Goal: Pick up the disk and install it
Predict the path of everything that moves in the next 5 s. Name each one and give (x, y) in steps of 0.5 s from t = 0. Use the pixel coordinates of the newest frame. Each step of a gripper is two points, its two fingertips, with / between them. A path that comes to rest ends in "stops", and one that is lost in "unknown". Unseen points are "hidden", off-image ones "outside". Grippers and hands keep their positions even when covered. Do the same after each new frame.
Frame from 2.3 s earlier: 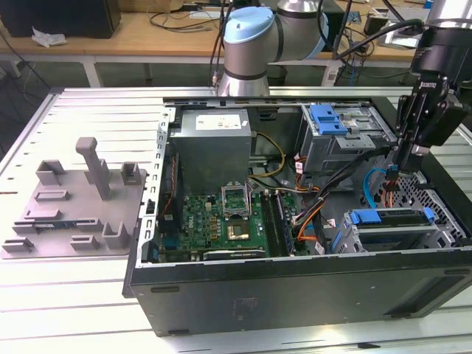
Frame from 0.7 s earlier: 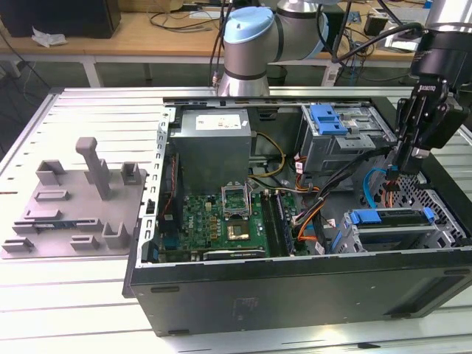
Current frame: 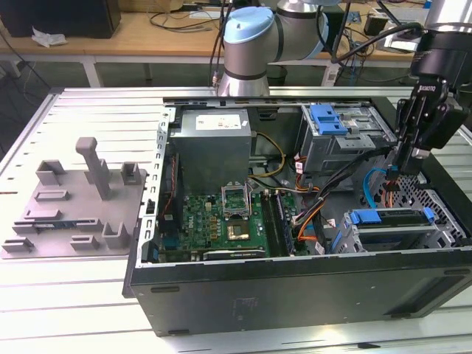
gripper: (402, 168)/(410, 173) (406, 172)/(409, 174) (407, 173)/(410, 174) (406, 172)/(410, 174) (406, 172)/(409, 174) (403, 171)/(407, 173) (403, 171)/(405, 172) (402, 170)/(404, 171) stops

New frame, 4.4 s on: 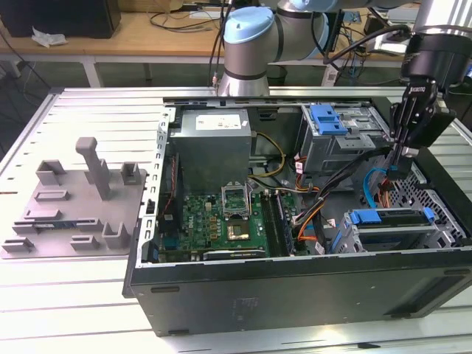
black SATA power connector: (389, 185) (389, 185) (389, 185) (389, 186) (389, 186) (391, 186) (392, 186) (394, 187) (396, 187) stops
gripper: (400, 170)/(401, 172) (399, 172)/(401, 173) (399, 173)/(401, 174) (398, 174)/(400, 175) (398, 175)/(400, 176) (400, 176)/(402, 178) (403, 179)/(405, 181) (404, 181)/(406, 183) (404, 183)/(406, 185) (404, 185)/(406, 188) (404, 187)/(406, 190)

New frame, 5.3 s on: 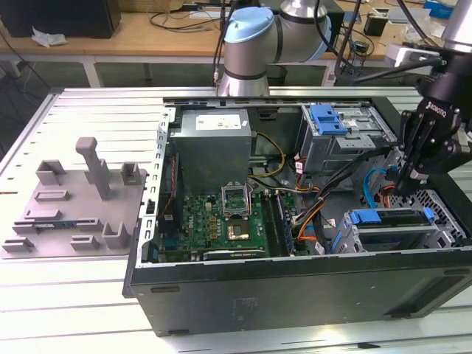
black SATA power connector: (400, 189) (402, 188) (403, 187) (405, 187) (404, 187) (404, 188) (403, 190) (404, 192) (405, 195) stops
gripper: (404, 188)/(406, 191) (405, 188)/(407, 191) (409, 185)/(411, 188) (409, 184)/(412, 187) (407, 185)/(410, 188) (407, 186)/(409, 189) (406, 188)/(408, 192) (406, 191)/(409, 195) (409, 195)/(411, 198) stops

